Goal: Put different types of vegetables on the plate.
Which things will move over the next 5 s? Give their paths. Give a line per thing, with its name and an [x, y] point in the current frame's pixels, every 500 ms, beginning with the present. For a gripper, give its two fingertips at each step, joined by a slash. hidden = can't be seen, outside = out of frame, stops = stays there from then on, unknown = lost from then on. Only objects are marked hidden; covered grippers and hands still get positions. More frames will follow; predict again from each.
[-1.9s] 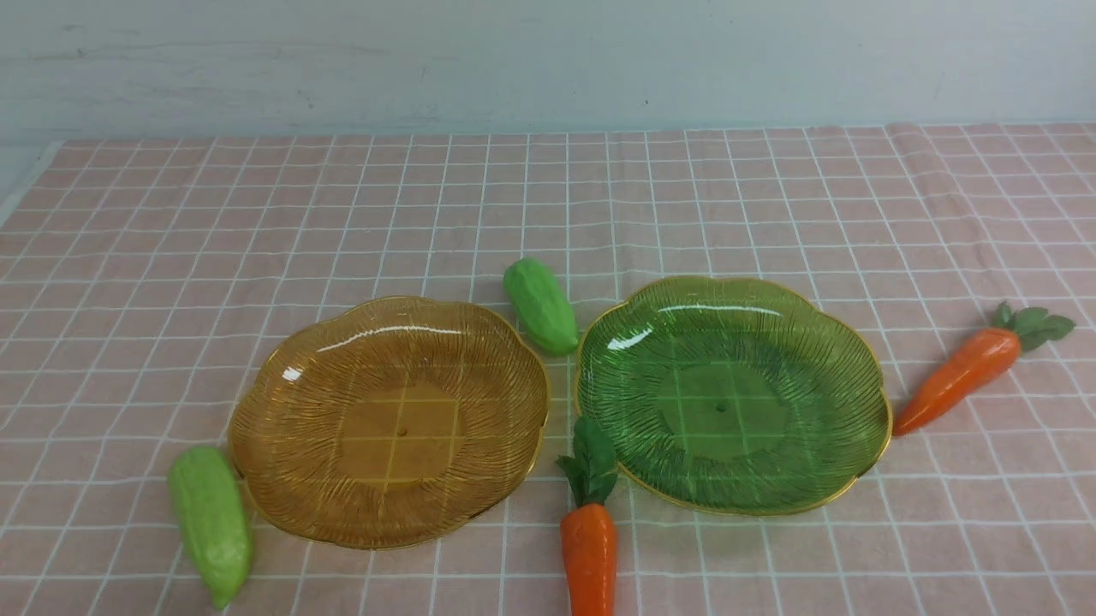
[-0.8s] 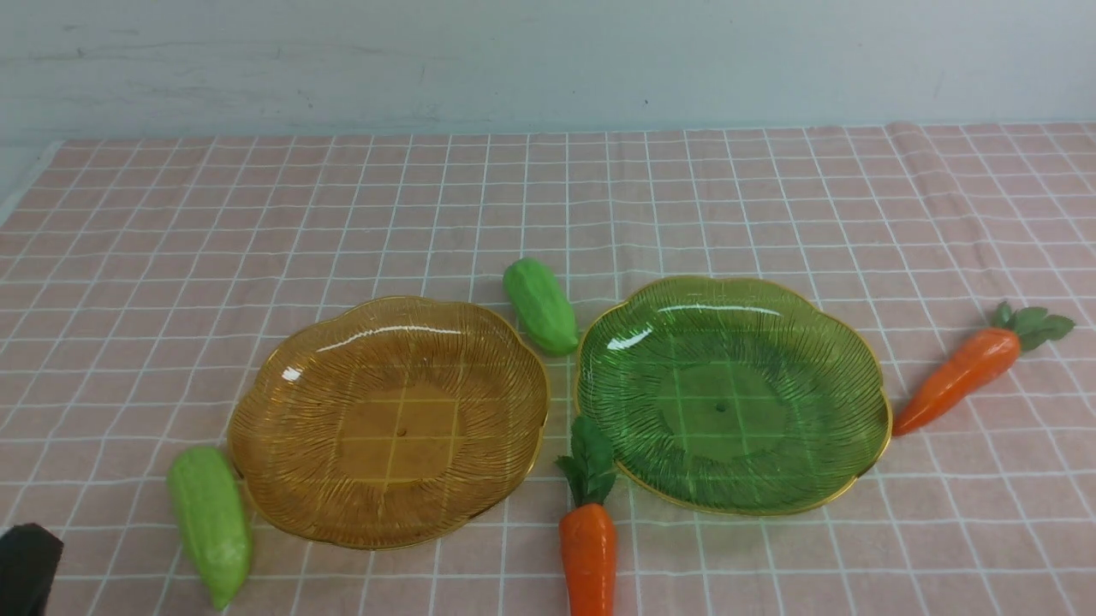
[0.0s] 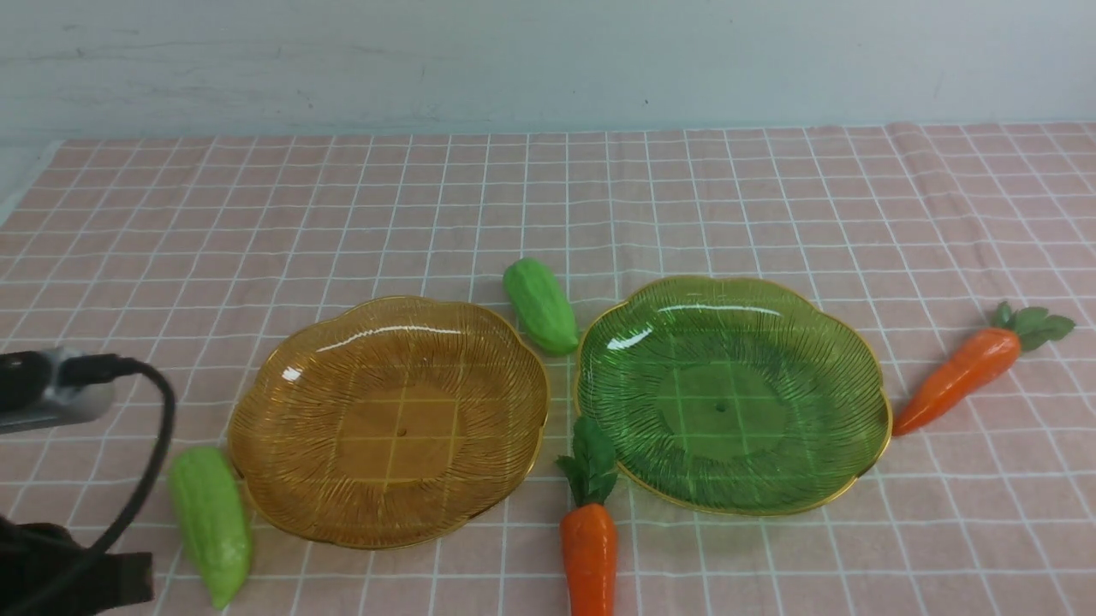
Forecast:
green gourd: [211, 524] [211, 524] [211, 524] [214, 524] [157, 506] [288, 423] [378, 400] [400, 437] [410, 430] [418, 424] [418, 424]
orange carrot with leaves: [589, 530] [589, 530] [589, 530] [589, 530] [589, 530] [589, 530] [589, 530] [618, 501] [692, 427] [751, 368] [754, 372]
robot's left gripper: [100, 562]/[100, 562] [205, 554]/[206, 554] [193, 569]/[267, 559] [200, 580]/[274, 574] [129, 560]/[177, 557] [257, 418]/[297, 424] [349, 444]/[412, 452] [352, 302]/[418, 301] [499, 247]/[557, 247] [534, 270]/[587, 267] [521, 280]/[574, 277]
robot's right gripper: outside outside outside outside [1064, 604]/[1065, 604] [912, 544]/[913, 544] [657, 584]/[716, 561] outside/[640, 590] [684, 478]/[721, 462] [793, 346]/[834, 346] [787, 341]/[865, 343]

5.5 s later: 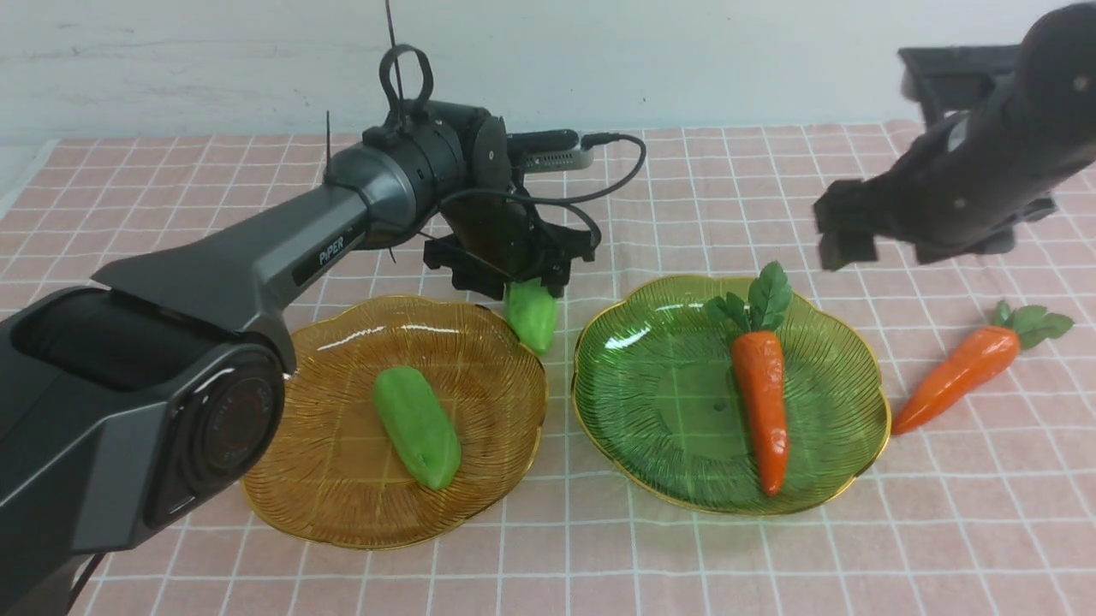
green gourd: [529, 305] [546, 238] [521, 122] [327, 273] [292, 406] [323, 433] [340, 439] [324, 447] stops
orange carrot with leaves: [981, 364] [981, 364] [981, 364] [969, 343] [870, 282] [818, 319] [796, 356] stops
robot's left gripper: [522, 302]/[573, 298] [565, 232]/[600, 228] [526, 77]/[567, 78] [366, 225]/[414, 232] [281, 413]/[328, 409] [279, 401]/[368, 396] [188, 336]/[188, 336] [56, 505]/[56, 505] [54, 574]/[54, 574] [51, 574]/[51, 574] outside
robot's right gripper: [850, 254]/[934, 252] [978, 318]/[1063, 340] [924, 367]/[999, 393] [933, 383]/[963, 393] [861, 273]/[894, 280] [814, 376]/[888, 378] outside outside outside stops

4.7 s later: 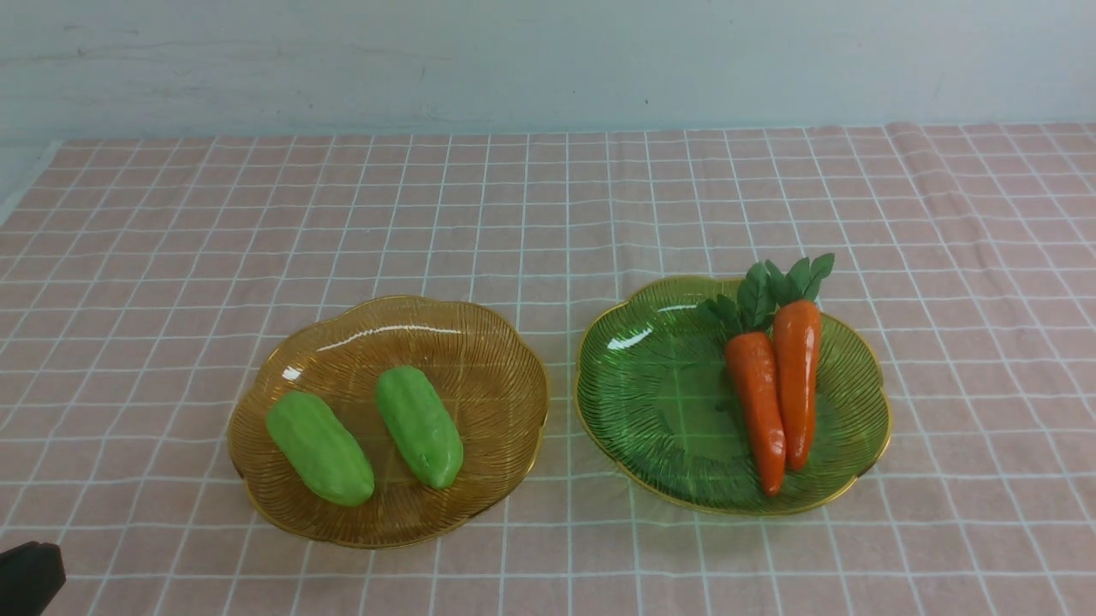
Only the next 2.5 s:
robot's left gripper: [15, 560]/[15, 560] outside stops

